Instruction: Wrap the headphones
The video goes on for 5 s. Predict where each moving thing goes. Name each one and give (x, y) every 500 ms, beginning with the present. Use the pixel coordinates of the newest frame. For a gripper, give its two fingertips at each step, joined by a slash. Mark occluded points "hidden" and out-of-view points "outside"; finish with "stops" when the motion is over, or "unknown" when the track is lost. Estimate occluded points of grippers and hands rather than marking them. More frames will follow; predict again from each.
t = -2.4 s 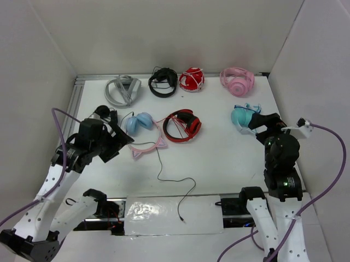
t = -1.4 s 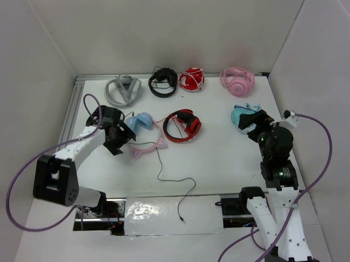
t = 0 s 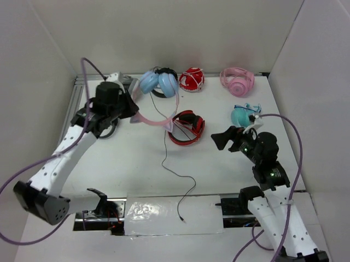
blue and pink cat-ear headphones: (156, 98) (155, 87) (154, 82) (151, 78) (140, 67) (128, 57) (155, 83) (179, 122) (194, 146) (200, 156) (203, 144)
robot's left gripper: (135, 108)/(138, 108) (130, 79)/(132, 79) (129, 79)/(131, 79) (129, 80)/(131, 81) (123, 71)/(126, 71) (103, 65)/(106, 65) (133, 84)/(135, 85) (164, 109)/(166, 110) (177, 128)/(179, 130) (185, 137)/(186, 140) (187, 135)/(188, 136)
robot's right gripper: (212, 135)/(226, 134) (165, 162)/(179, 148) (148, 152)/(163, 140) (147, 135)/(147, 135) (181, 144)/(181, 144) (188, 156)/(188, 156) (183, 144)/(183, 144) (187, 119)/(187, 119) (207, 100)/(207, 100) (201, 93)/(201, 93) (203, 94)/(203, 94)

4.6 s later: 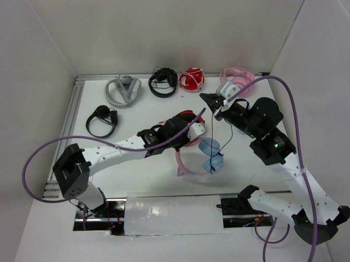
blue and pink cat-ear headphones: (201, 157) (204, 142) (175, 91) (171, 84) (182, 142) (196, 146) (190, 141) (184, 135) (182, 131) (188, 130) (197, 150)
robot's left gripper: (186, 138)/(187, 140) (186, 133)/(188, 134) (150, 92)/(153, 92) (143, 80)/(146, 80) (165, 129)/(167, 131) (179, 126)/(180, 128) (140, 103)/(143, 104) (151, 99)/(154, 100) (166, 115)/(168, 117) (172, 114)/(174, 116) (179, 133)/(180, 135)
robot's right gripper: (200, 93)/(200, 93) (205, 96)/(205, 96) (215, 121)/(216, 121) (193, 142)/(193, 142) (206, 125)/(206, 125) (206, 125)/(206, 125) (214, 128)/(214, 128) (193, 129)/(193, 129) (197, 124)/(197, 124) (195, 133)/(195, 133) (198, 125)/(198, 125)

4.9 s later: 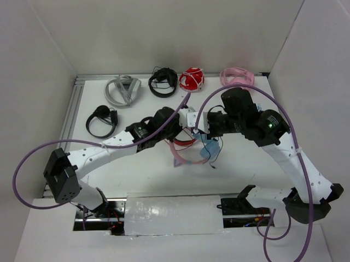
blue and pink cat-ear headphones: (196, 146) (200, 166) (203, 161) (204, 158) (201, 162) (195, 154) (196, 131) (198, 107) (197, 105) stops
robot's left gripper: (177, 127)/(179, 129) (185, 144)/(186, 147) (186, 142)/(187, 144) (186, 139)/(187, 141) (184, 141)/(185, 144) (172, 135)/(174, 137) (171, 122)/(173, 124) (166, 90)/(169, 92) (168, 86)/(171, 89) (160, 77)/(163, 80) (161, 79)/(164, 83)
robot's right gripper: (197, 127)/(197, 127) (195, 114)/(195, 114) (183, 116)/(183, 116) (180, 105)/(180, 105) (188, 103)/(188, 103) (215, 102)/(215, 102) (195, 128)/(196, 128) (184, 144)/(186, 142) (170, 142)/(172, 139) (159, 150)/(162, 146) (180, 137)/(190, 133)

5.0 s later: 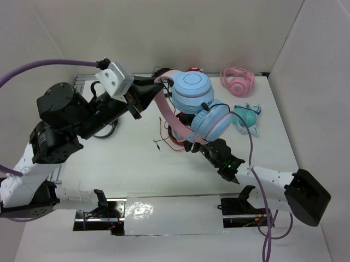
blue and pink cat-ear headphones: (195, 106) (197, 106) (200, 106) (187, 99) (162, 86) (144, 80) (144, 83) (160, 96) (183, 115) (196, 138) (205, 153)
robot's left gripper: (161, 79)/(164, 83) (167, 76)/(170, 79) (169, 78)/(171, 82) (162, 69)/(165, 72) (127, 61)/(130, 62) (115, 70)/(118, 71) (118, 74)/(120, 75) (138, 88)/(140, 89) (166, 102)/(168, 103) (181, 122)/(182, 124) (192, 132)/(193, 134)
robot's right gripper: (180, 137)/(190, 133) (167, 160)/(179, 148) (159, 154)/(159, 154) (174, 152)/(174, 152) (212, 146)/(212, 146) (217, 138)/(217, 138) (217, 124)/(217, 124) (203, 122)/(203, 122) (188, 118)/(188, 118) (196, 110)/(196, 110) (197, 112)/(197, 112)

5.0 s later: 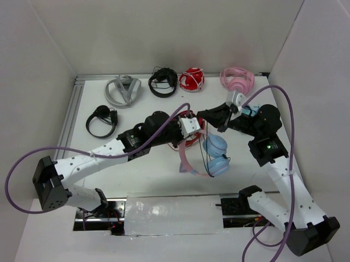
blue and pink cat-ear headphones: (205, 154) (208, 156) (210, 158) (205, 151) (204, 136) (201, 133) (199, 133) (195, 129) (196, 130) (195, 130) (185, 131)
robot's left gripper: (192, 132)/(193, 134) (196, 133)/(197, 135) (197, 133)/(198, 135) (192, 133)/(193, 136) (188, 113)/(189, 116) (184, 107)/(185, 110) (182, 107)/(184, 110) (181, 105)/(182, 108) (179, 103)/(181, 106) (176, 107)/(177, 109) (164, 110)/(166, 112)
robot's right gripper: (197, 112)/(197, 112) (199, 103)/(201, 102) (195, 116)/(208, 112) (203, 111)/(218, 110) (208, 125)/(222, 122) (201, 146)/(212, 130) (186, 151)/(196, 130) (176, 133)/(188, 114) (176, 120)/(176, 120) (206, 109)/(206, 109) (196, 124)/(196, 124)

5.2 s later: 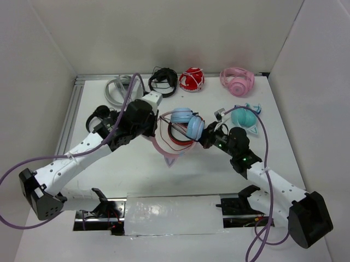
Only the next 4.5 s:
blue and pink cat-ear headphones: (177, 133) (169, 145) (165, 151) (158, 142) (134, 131) stops
robot's left gripper: (154, 124)/(156, 125) (147, 146)/(149, 146) (143, 154)/(146, 154) (138, 151)/(140, 150) (115, 147)/(117, 145) (118, 142)/(119, 140) (117, 142)/(118, 141) (113, 147)/(119, 143) (109, 151)/(122, 140) (109, 152)/(124, 139)
robot's right gripper: (193, 133)/(193, 133) (186, 148)/(186, 148) (183, 152)/(183, 152) (176, 146)/(176, 146) (150, 134)/(150, 134) (153, 132)/(153, 132) (158, 133)/(163, 132) (164, 125)/(170, 123) (168, 118)/(178, 114) (210, 114)/(229, 120)

